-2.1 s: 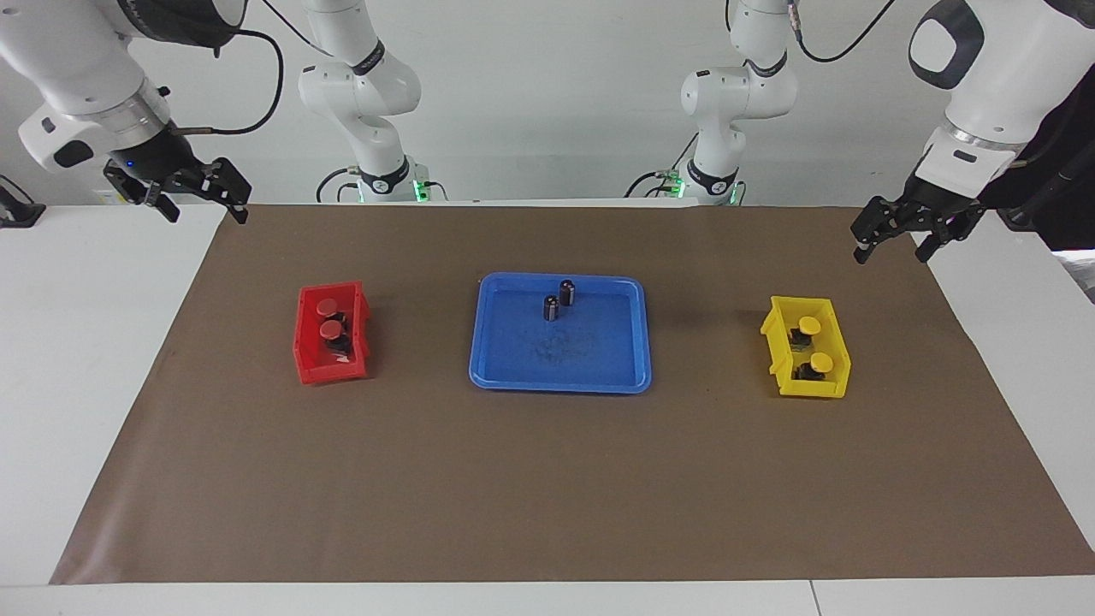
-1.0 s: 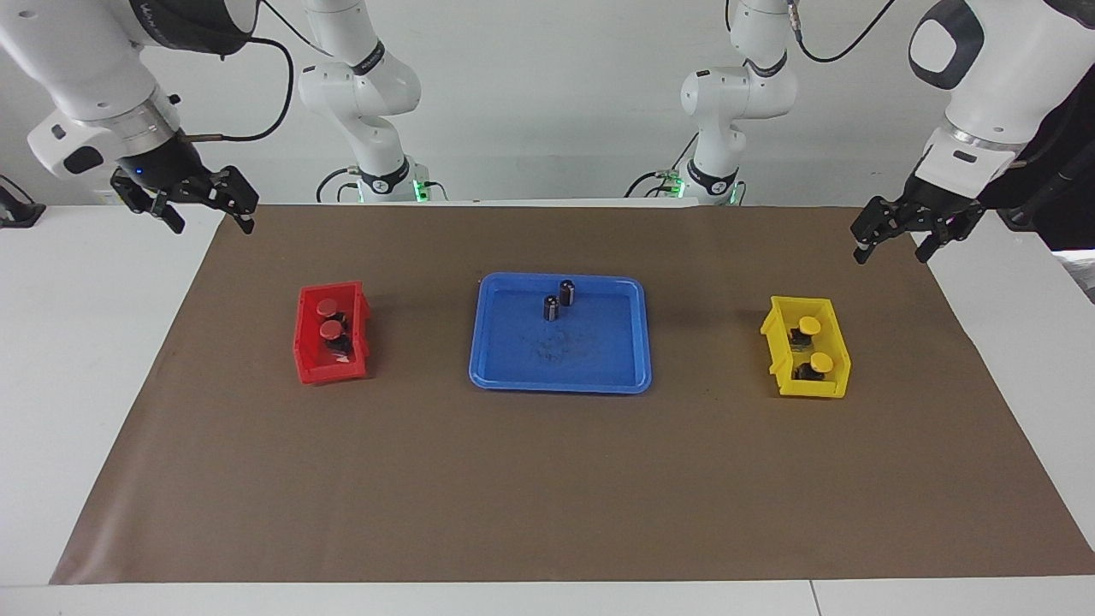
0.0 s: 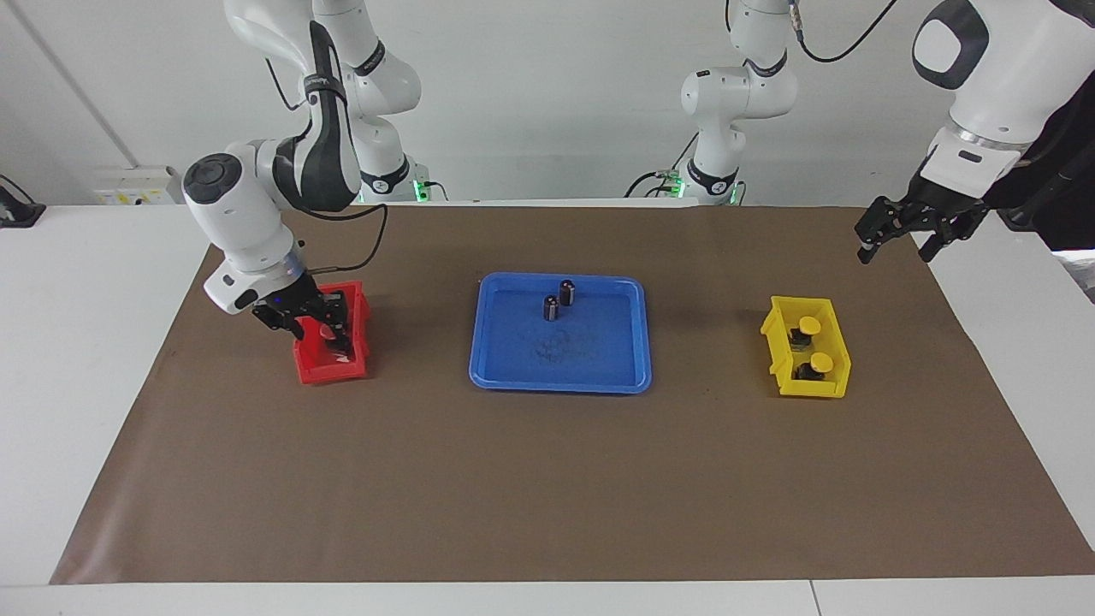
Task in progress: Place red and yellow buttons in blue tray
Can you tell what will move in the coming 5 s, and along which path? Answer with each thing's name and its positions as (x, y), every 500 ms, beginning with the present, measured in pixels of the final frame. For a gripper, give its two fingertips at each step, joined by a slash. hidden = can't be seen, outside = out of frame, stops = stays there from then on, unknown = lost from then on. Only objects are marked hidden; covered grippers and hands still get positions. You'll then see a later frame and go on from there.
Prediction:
red button: (335, 339) (335, 339) (335, 339) (335, 339) (348, 334) (398, 330) (551, 339) (553, 351) stops
yellow button: (814, 366) (814, 366) (814, 366) (814, 366) (814, 366) (814, 366) (814, 366) (814, 366) (814, 366) (821, 350) (709, 343)
robot's left gripper: (868, 259)/(925, 257) (868, 259)/(925, 257) (865, 257)/(922, 256) (861, 254)/(920, 255) (854, 260)/(911, 261) (828, 334)/(868, 334) (819, 357)/(855, 357) (813, 365)/(848, 365) (808, 368)/(839, 368) (821, 351)/(843, 352) (677, 342)/(700, 342)
robot's right gripper: (303, 337)/(338, 335) (312, 340)/(343, 337) (316, 338)/(345, 335) (322, 339)/(344, 337) (311, 335)/(334, 332) (414, 324)/(439, 324) (542, 339)/(563, 341) (544, 348)/(565, 350) (536, 347)/(572, 351) (403, 341)/(447, 341) (312, 313)/(351, 306)

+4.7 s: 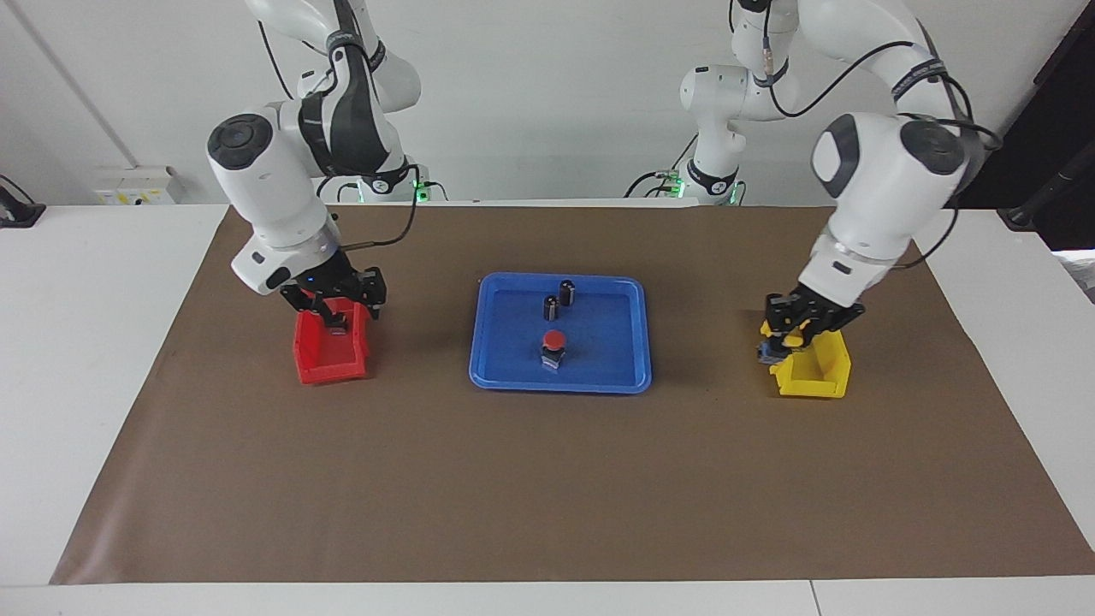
red button: (332, 317) (332, 317) (332, 317) (332, 317) (328, 313) (375, 312) (468, 322) (505, 343) (506, 351) stops
yellow button: (780, 346) (651, 341) (604, 343) (586, 343) stops
robot's left gripper: (780, 344)/(804, 343) (636, 341)/(658, 341) (583, 345)/(603, 345) (571, 344)/(614, 343) (646, 308)/(698, 302) (806, 297)/(863, 295) (839, 306)/(892, 302) (812, 325)/(855, 320) (802, 330)/(834, 328) stops
robot's right gripper: (330, 320)/(373, 316) (315, 314)/(352, 306) (309, 317)/(345, 309) (315, 315)/(349, 307) (322, 314)/(342, 310) (314, 306)/(335, 302) (478, 316)/(500, 317) (497, 340)/(517, 342) (497, 349)/(522, 351) (406, 317)/(459, 328) (255, 260)/(315, 266)

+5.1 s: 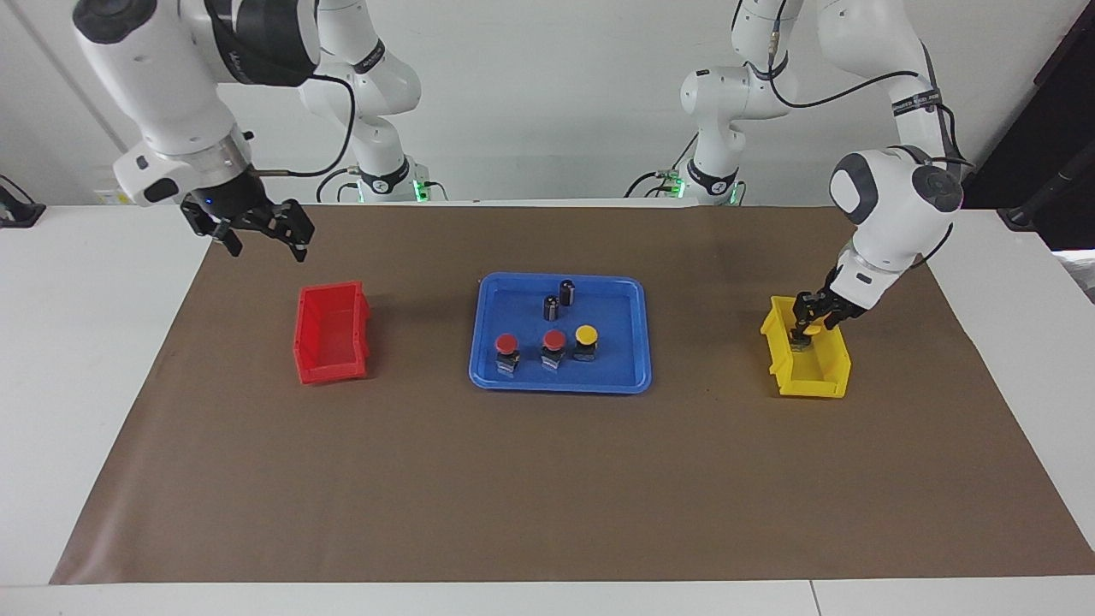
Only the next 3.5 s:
yellow button: (804, 334) (806, 334) (798, 316) (681, 335) (624, 344) stops
robot's left gripper: (801, 329)/(828, 327) (802, 328)/(821, 327) (795, 303)/(818, 303) (635, 327)/(657, 327) (615, 338)/(636, 338) (609, 345)/(630, 345) (614, 332)/(658, 330) (725, 296)/(778, 293)
robot's right gripper: (225, 243)/(286, 248) (178, 223)/(240, 226) stops

